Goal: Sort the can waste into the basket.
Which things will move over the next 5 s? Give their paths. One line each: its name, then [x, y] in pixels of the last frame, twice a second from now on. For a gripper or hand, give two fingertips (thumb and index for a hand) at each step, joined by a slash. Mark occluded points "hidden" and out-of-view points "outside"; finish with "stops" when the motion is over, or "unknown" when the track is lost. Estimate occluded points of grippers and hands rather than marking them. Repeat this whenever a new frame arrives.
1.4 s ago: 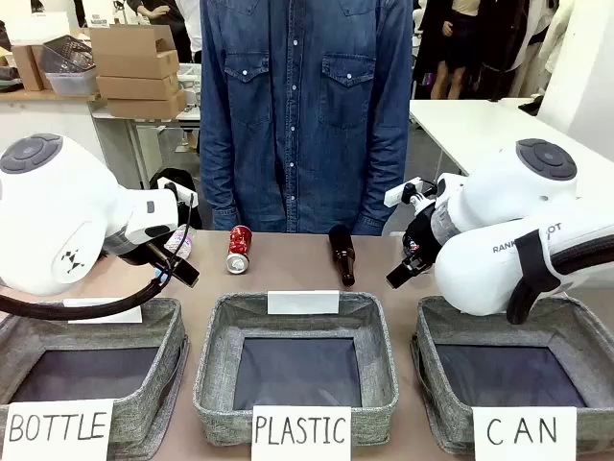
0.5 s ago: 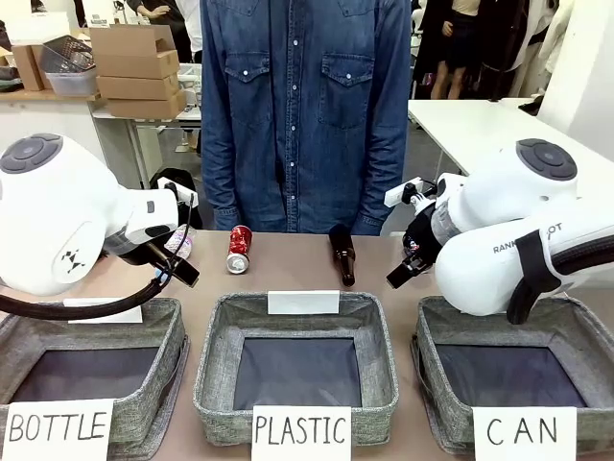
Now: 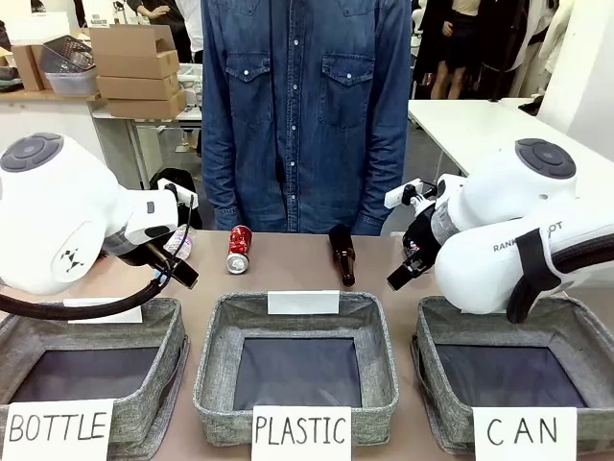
large clear plastic bottle: hidden hidden hidden [495, 257] [495, 257] [495, 257] [495, 257] [440, 189] [371, 102] [314, 64] [303, 216]
hand on the right: outside outside outside outside outside [357, 226]/[361, 236] [452, 236]/[484, 235] [428, 168]/[448, 171] [374, 81]/[372, 90] [327, 38]/[311, 54] [307, 169]/[312, 192]
robot's left gripper: [189, 283]/[158, 262] [143, 229]/[111, 194] [150, 229]/[124, 194] [78, 181]/[86, 188] outside/[16, 141] [6, 91]/[30, 143] outside/[19, 136] stops
robot's right gripper: [423, 261]/[393, 282] [468, 200]/[429, 220] [472, 196]/[432, 212] [514, 223]/[495, 192] [584, 178]/[602, 109] [589, 163]/[609, 96] [590, 169]/[610, 102] [580, 169]/[596, 109] [609, 190]/outside [577, 196]/[580, 142] [561, 201]/[551, 154]

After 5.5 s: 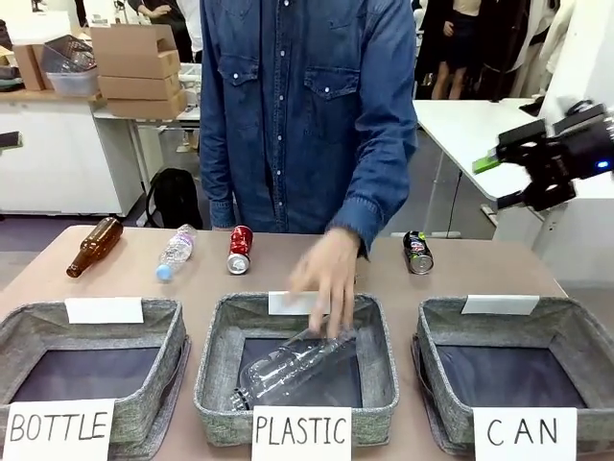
amber glass bottle: [95, 246] [95, 246] [95, 246] [96, 245] [97, 245] [99, 244] [170, 191] [296, 71] [291, 60] [178, 197] [99, 358]
black soda can: [416, 252] [416, 252] [416, 252] [416, 252] [416, 252] [416, 252] [416, 252] [416, 252] [419, 252] [424, 249] [441, 223]
hand on the left: outside outside outside outside outside outside [181, 184]/[158, 192] [285, 67]/[294, 72] [276, 63]/[289, 61] [193, 180]/[167, 216] [113, 333]/[106, 364]
hand on the right: [288, 300]/[314, 330] [309, 275]/[327, 299] [330, 251]/[340, 268] [342, 236]/[347, 250] outside outside outside outside outside outside [353, 237]/[358, 252]
robot's right gripper: [500, 203]/[478, 167] [537, 195]/[519, 155] [479, 206]/[449, 179] [450, 236]/[415, 221] [449, 243]/[415, 229] [453, 245]/[418, 241] [433, 245]/[399, 242] [422, 255]/[403, 254] [425, 253]/[406, 252] [428, 250]/[415, 249] [440, 224]/[427, 220]

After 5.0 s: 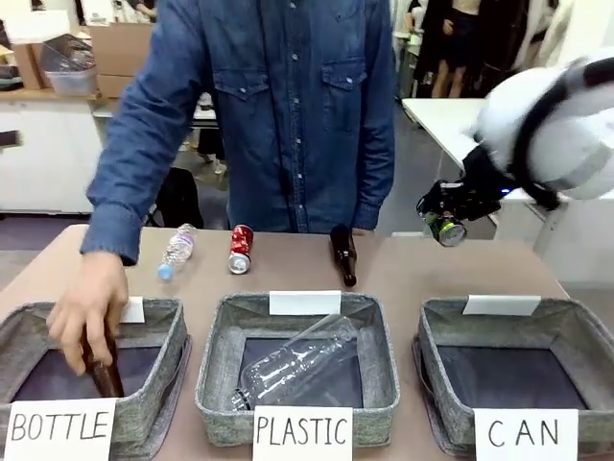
amber glass bottle: [99, 358] [88, 370] [83, 366] stops
dark brown glass bottle: [342, 254] [342, 254] [342, 254] [342, 254] [342, 254] [342, 254] [342, 254] [329, 190] [312, 112] [295, 33] [297, 41]
black soda can: [441, 223] [529, 281] [523, 280] [501, 325] [479, 370] [481, 381] stops
hand on the left: [113, 333]/[106, 364] [114, 328]/[111, 358] [224, 174]/[220, 187] outside outside outside outside outside outside [243, 230]/[235, 246] [274, 96]/[284, 120]
hand on the right: [353, 237]/[358, 252] [350, 236]/[355, 251] outside outside outside outside [331, 198]/[326, 208] [324, 150]/[311, 161] [316, 90]/[291, 103] [308, 31]/[272, 44] [312, 41]/[285, 70]
robot's left gripper: outside/[19, 136] outside/[19, 136] outside/[19, 136] outside/[19, 136] outside/[19, 136] outside/[19, 136] outside/[19, 136] outside/[19, 136] outside/[19, 136] [20, 96]/[42, 147] [132, 141]/[125, 179]
robot's right gripper: [440, 224]/[427, 220] [512, 282]/[512, 276] [509, 286]/[507, 281] [519, 284]/[514, 272] [518, 285]/[514, 272] [506, 242]/[513, 214] [497, 209]/[510, 163] [501, 214]/[514, 171] stops

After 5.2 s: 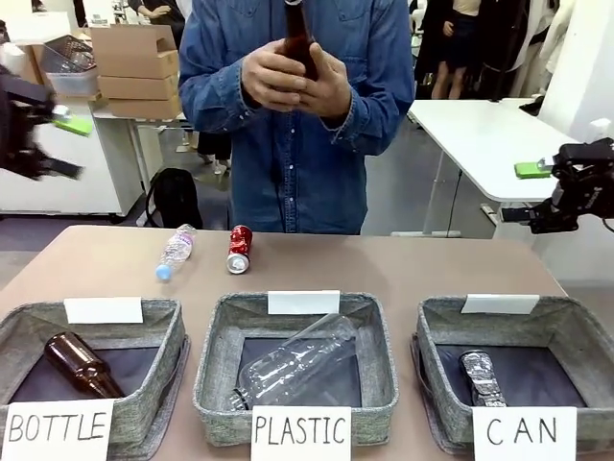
small water bottle with blue cap: [176, 252] [176, 252] [176, 252] [176, 252] [176, 252] [176, 252] [176, 252] [176, 252] [175, 252] [203, 198] [245, 152]
dark brown glass bottle: [298, 44] [207, 85] [153, 182] [98, 280] [43, 378] stops
hand on the left: [287, 42]/[304, 69] [231, 85]/[209, 110] [214, 121]/[198, 144] [197, 157]/[187, 177] [180, 193]/[176, 210] outside [223, 237]/[214, 252] [200, 230]/[182, 240] [189, 236]/[161, 243] [214, 190]/[197, 204] [251, 134]/[255, 160]
hand on the right: [314, 45]/[291, 80] [326, 221]/[323, 230] outside outside outside outside [335, 236]/[340, 251] outside outside outside outside
robot's left gripper: [88, 134]/[81, 173] [7, 142]/outside outside outside outside outside [181, 194]/[150, 210] [241, 229]/[206, 234] [239, 230]/[204, 235] [122, 190]/[92, 205] outside

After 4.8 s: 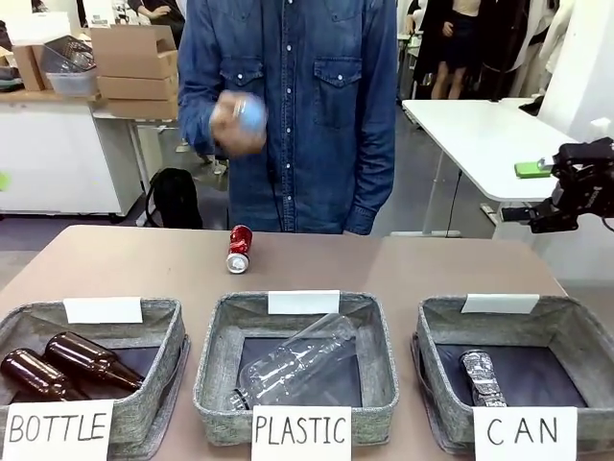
small water bottle with blue cap: [247, 116] [243, 205] [239, 295] [236, 366] [238, 368] stops
hand on the left: [248, 100]/[256, 125] [254, 184]/[253, 212] [260, 268]/[250, 299] [262, 328]/[245, 360] [248, 294]/[234, 319] [234, 259]/[223, 277] [224, 238]/[216, 253] outside outside outside outside
hand on the right: outside outside outside outside outside outside [333, 237]/[338, 252] [333, 235]/[338, 250] [347, 239]/[352, 254] outside outside
robot's left gripper: [9, 187]/outside outside outside outside outside outside [115, 190]/[81, 200] [225, 226]/[192, 231] [250, 246]/[219, 251] [247, 253]/[233, 255] [243, 252]/[239, 252]

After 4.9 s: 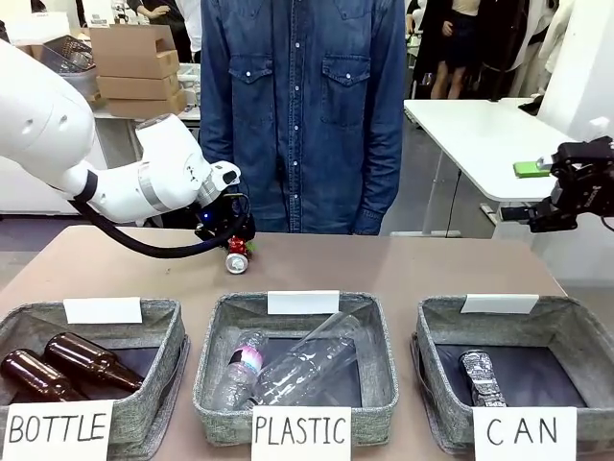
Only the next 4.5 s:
red soda can: [239, 250] [213, 235] [186, 220] [163, 232] [143, 262] [123, 293] [315, 346] [461, 322] [512, 312] [486, 352]
black soda can: [483, 381] [483, 381] [483, 381] [483, 381] [483, 381] [483, 381] [483, 381] [483, 381] [483, 381] [497, 379]
robot's left gripper: [249, 250]/[232, 253] [246, 248]/[232, 250] [218, 222]/[203, 223] [152, 254]/[144, 249] [131, 326]/[143, 309] [126, 316]/[133, 300] [316, 368]/[313, 347] [505, 329]/[489, 312] [526, 323]/[509, 307] [531, 334]/[503, 303]
robot's right gripper: [501, 214]/[513, 171] [501, 214]/[513, 171] [501, 213]/[514, 171] [501, 213]/[514, 170] [501, 213]/[514, 170] [501, 212]/[514, 169] [592, 202]/outside outside outside outside

